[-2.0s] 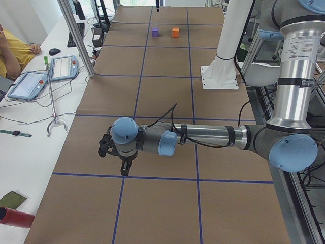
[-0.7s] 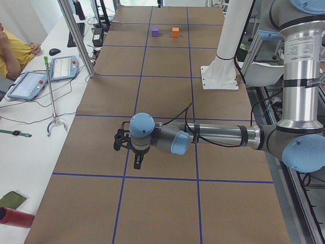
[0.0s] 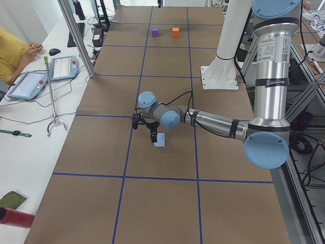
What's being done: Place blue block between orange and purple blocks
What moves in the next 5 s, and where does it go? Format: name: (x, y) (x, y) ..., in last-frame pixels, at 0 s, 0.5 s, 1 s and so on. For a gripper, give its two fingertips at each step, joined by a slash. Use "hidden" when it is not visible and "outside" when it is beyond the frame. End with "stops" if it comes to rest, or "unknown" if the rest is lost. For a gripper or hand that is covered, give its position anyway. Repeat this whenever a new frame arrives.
light blue block: (159, 140) (159, 140) (158, 137) (157, 134) (157, 123) (158, 99) (159, 77) (162, 71) (166, 64) stops
left gripper: (154, 142)/(155, 138) (157, 142)/(157, 138) (157, 140)/(157, 136) (156, 138)/(157, 133) (156, 127)/(157, 123) (158, 103)/(157, 99) (159, 81)/(158, 77) (163, 73)/(162, 70) (167, 66)/(166, 63) (165, 60)/(164, 58) (161, 59)/(162, 57)
right gripper: (159, 8)/(159, 7) (159, 8)/(159, 7) (159, 8)/(159, 7) (159, 8)/(159, 7) (159, 8)/(159, 7) (159, 8)/(159, 7) (160, 8)/(160, 7) (160, 9)/(160, 8) (161, 11)/(161, 9) (159, 14)/(159, 12) (156, 20)/(156, 18)

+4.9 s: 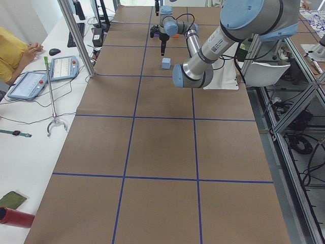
light blue block: (166, 64) (166, 64) (166, 64) (166, 64) (166, 62) (165, 61) (165, 60) (165, 47) (164, 34) (164, 26) (163, 29)
left gripper: (162, 56)/(163, 54) (158, 68)/(159, 66) (155, 73)/(156, 71) (155, 75)/(156, 72) (155, 75)/(156, 72) (155, 75)/(156, 72) (155, 75)/(156, 72) (151, 83)/(151, 80) (147, 93)/(146, 90) (143, 101)/(141, 97) (142, 104)/(140, 100)
right gripper: (157, 16)/(157, 15) (154, 31)/(155, 29) (160, 43)/(161, 41) (165, 54)/(166, 52) (165, 57)/(166, 54) (165, 59)/(165, 56) (165, 61)/(165, 58) (164, 50)/(165, 47) (163, 36)/(164, 33) (163, 28)/(163, 26) (161, 30)/(162, 28)

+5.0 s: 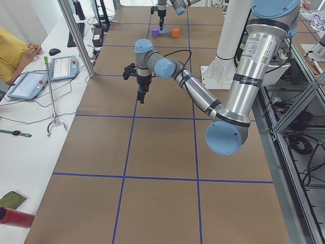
left gripper: (142, 104)/(140, 100) (142, 103)/(140, 100) (142, 102)/(140, 99) (142, 102)/(140, 98) (143, 101)/(141, 98) (139, 108)/(137, 105) (135, 117)/(132, 114) (131, 129)/(128, 125) (127, 146)/(124, 143) (123, 164)/(119, 160) (120, 176)/(117, 172)
right gripper: (161, 30)/(162, 28) (162, 32)/(163, 30) (164, 33)/(164, 31) (164, 34)/(165, 32) (164, 34)/(165, 32) (163, 28)/(164, 26) (162, 21)/(163, 19) (161, 16)/(162, 14) outside outside outside

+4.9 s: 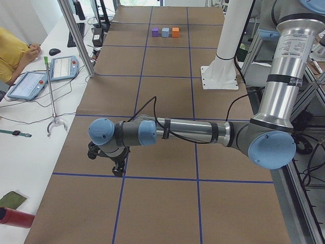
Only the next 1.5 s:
left gripper: (120, 177)/(116, 173) (122, 173)/(120, 169) (124, 170)/(124, 166) (125, 167)/(127, 163)

